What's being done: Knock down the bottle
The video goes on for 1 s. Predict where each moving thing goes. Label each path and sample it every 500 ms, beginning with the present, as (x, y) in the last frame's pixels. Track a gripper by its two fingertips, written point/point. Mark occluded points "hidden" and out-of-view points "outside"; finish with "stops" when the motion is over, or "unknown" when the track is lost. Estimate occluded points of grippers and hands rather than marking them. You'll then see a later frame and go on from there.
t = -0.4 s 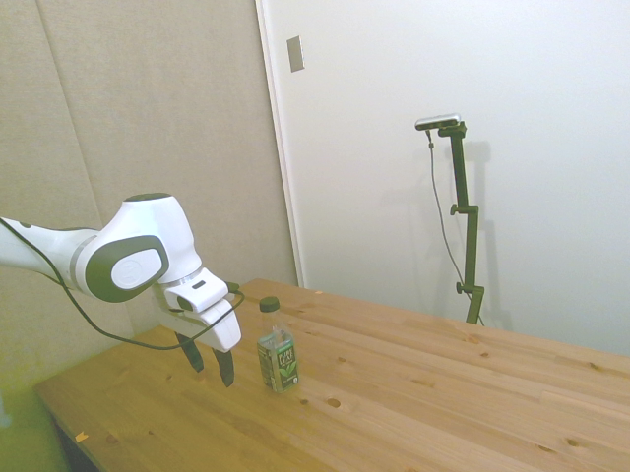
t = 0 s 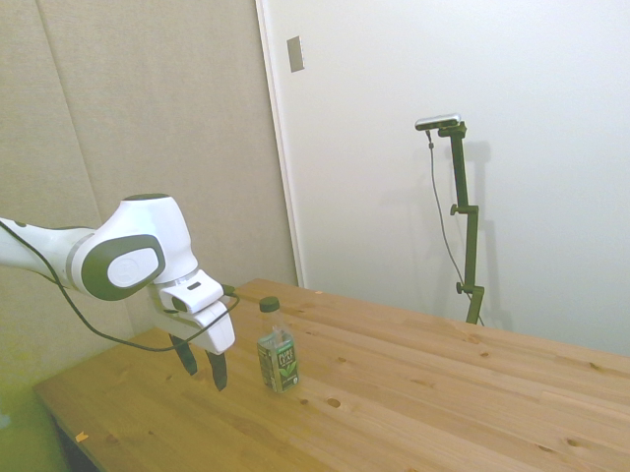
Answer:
gripper: (218, 382)/(192, 368) (220, 342)/(204, 332) (247, 330)/(241, 326)

